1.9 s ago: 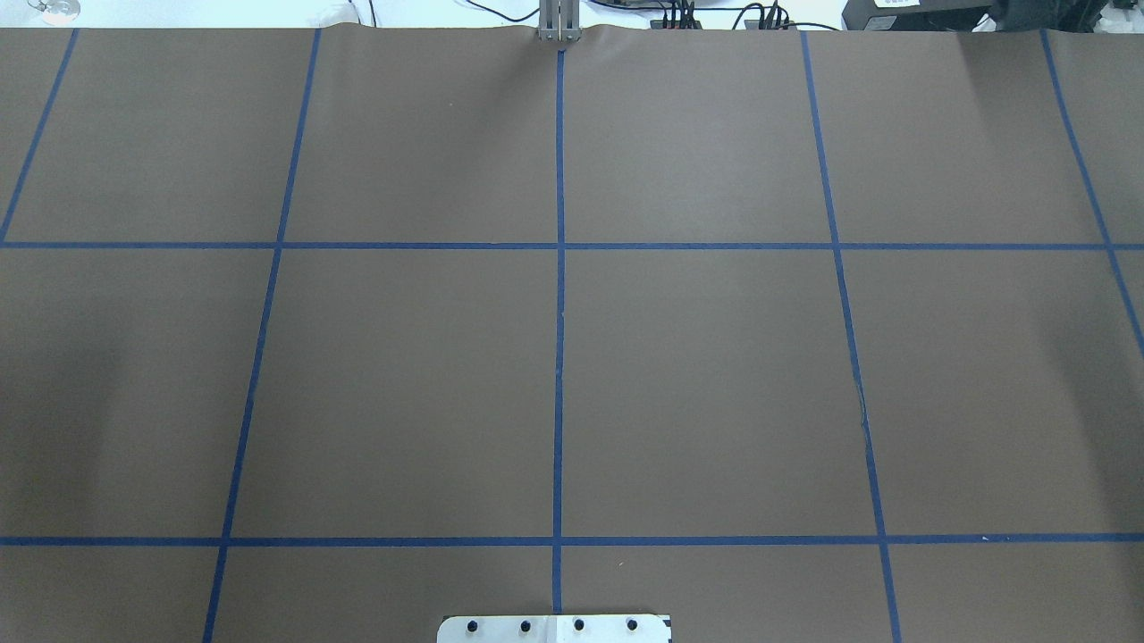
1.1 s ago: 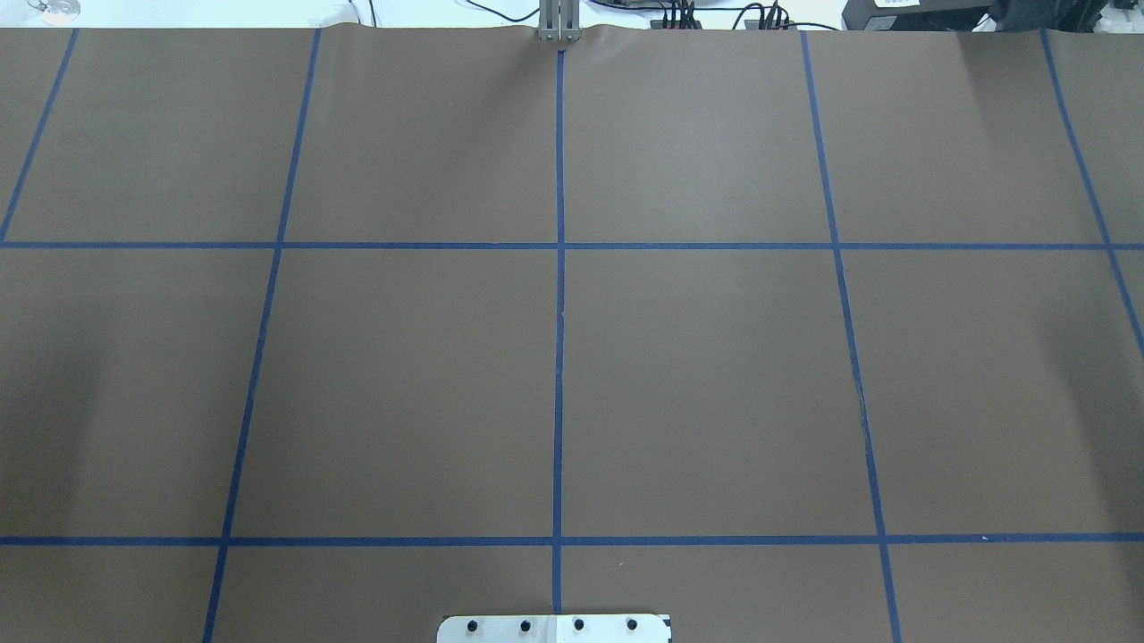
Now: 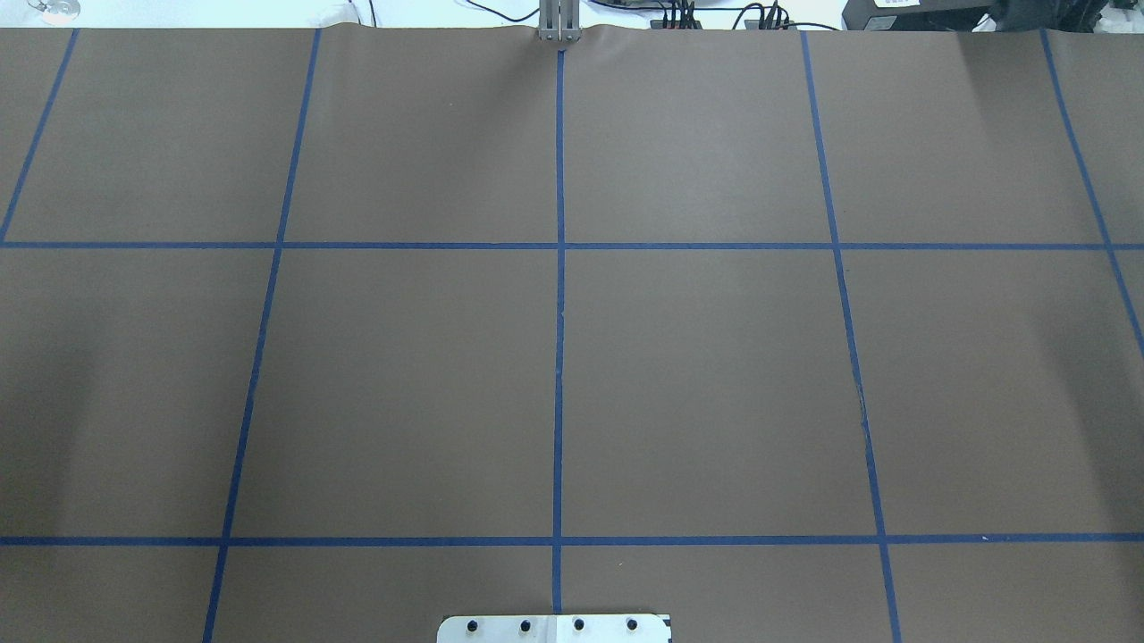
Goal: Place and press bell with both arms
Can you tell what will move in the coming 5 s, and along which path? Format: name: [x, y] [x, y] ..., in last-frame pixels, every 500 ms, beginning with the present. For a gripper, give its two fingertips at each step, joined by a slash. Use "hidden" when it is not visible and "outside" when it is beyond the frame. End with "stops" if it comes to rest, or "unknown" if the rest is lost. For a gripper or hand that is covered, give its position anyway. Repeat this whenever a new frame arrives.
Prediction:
robot's left gripper: outside outside outside outside outside outside outside outside outside outside outside/[11, 483]

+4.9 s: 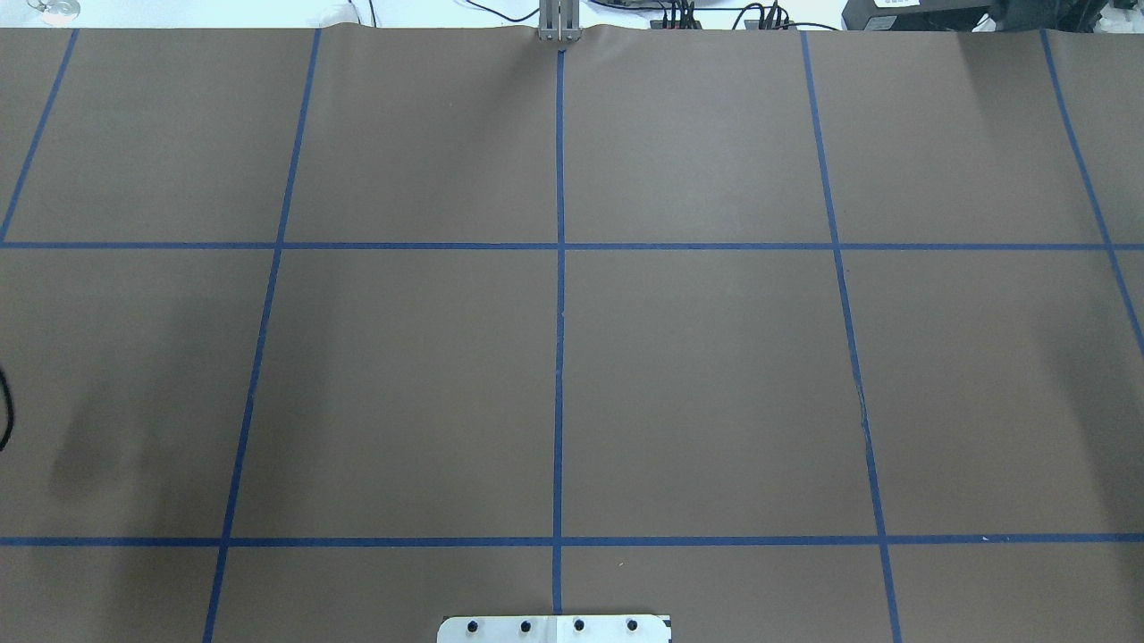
blue bell with cream button: hidden [122, 393] [300, 337] [389, 330] [479, 323] [560, 316] stops
robot's left gripper: outside [101, 380]/[147, 394] [288, 327]/[338, 335] [454, 298]/[502, 300] [520, 314]/[568, 312] [536, 317]/[583, 315] [535, 318]/[584, 316] [532, 318]/[596, 316] [543, 279]/[612, 275] [446, 247]/[516, 244] [260, 252]/[327, 262]

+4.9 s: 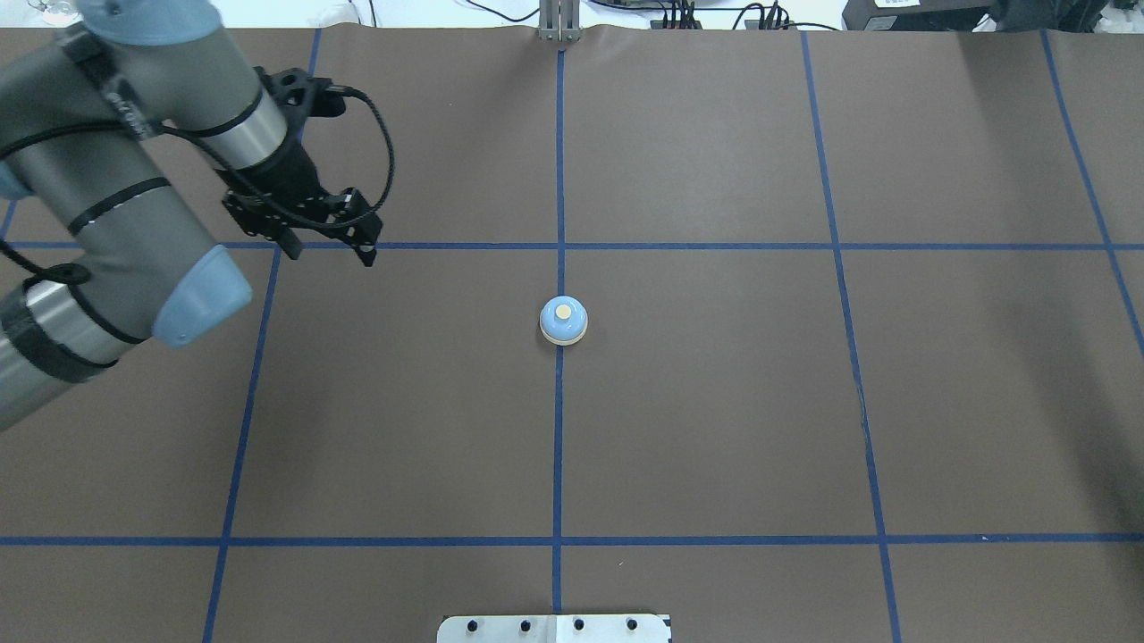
robot's left gripper: [300, 252]/[367, 259] [101, 256]/[164, 277] outside outside outside stops
robot's right gripper: outside outside [1023, 191]/[1087, 176] [839, 201]/[908, 200] [693, 248]/[767, 249] [619, 265]/[655, 266] [589, 296]/[589, 296] [572, 309]/[572, 309] [570, 314]/[570, 314] stops

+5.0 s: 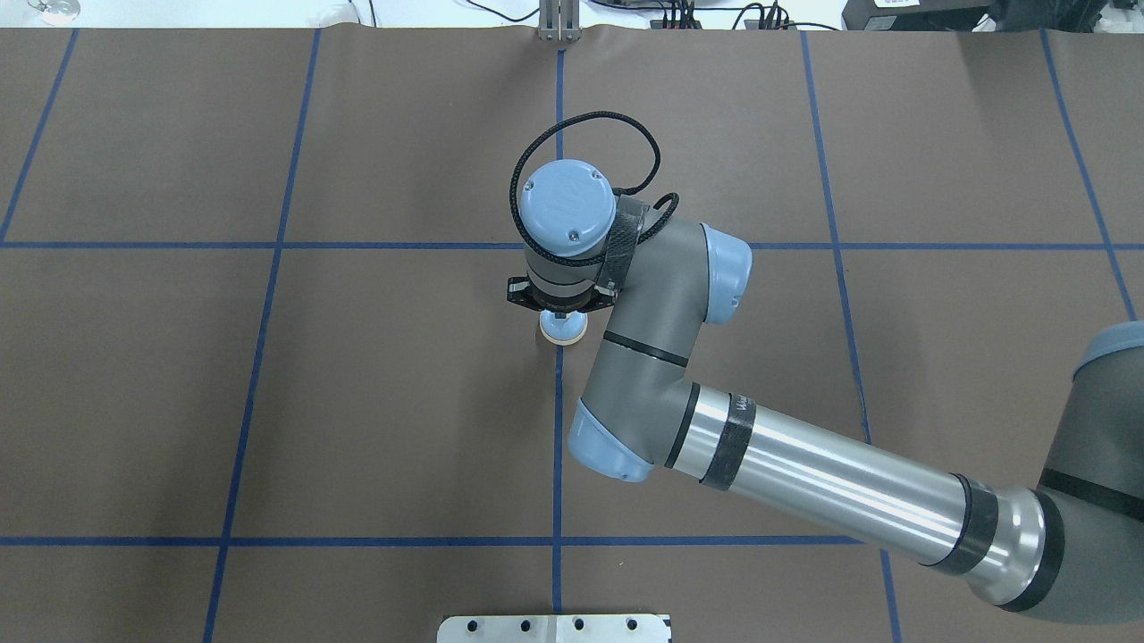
robot's right gripper: [562, 311]/[562, 311] [560, 294]/[560, 294] [595, 250]/[616, 252] [717, 197]/[782, 195] [918, 182]/[985, 167] outside outside outside stops

